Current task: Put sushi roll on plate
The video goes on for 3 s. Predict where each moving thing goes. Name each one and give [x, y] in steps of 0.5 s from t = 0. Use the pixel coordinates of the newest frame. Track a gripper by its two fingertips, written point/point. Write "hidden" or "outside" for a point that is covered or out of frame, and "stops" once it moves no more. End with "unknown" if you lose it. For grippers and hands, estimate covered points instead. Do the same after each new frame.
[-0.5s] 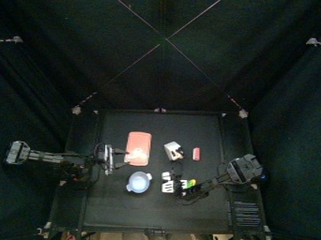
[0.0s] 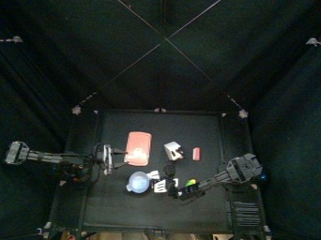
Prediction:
sushi roll: [153, 181] [149, 171] [145, 161] [141, 153] [141, 152] [141, 151] [142, 149]
right gripper: [153, 184]/[152, 178] [148, 174]/[148, 168] [144, 164]/[144, 158] [140, 156]/[141, 150] [140, 155]/[141, 149] [139, 155]/[140, 148] [140, 152]/[141, 146]

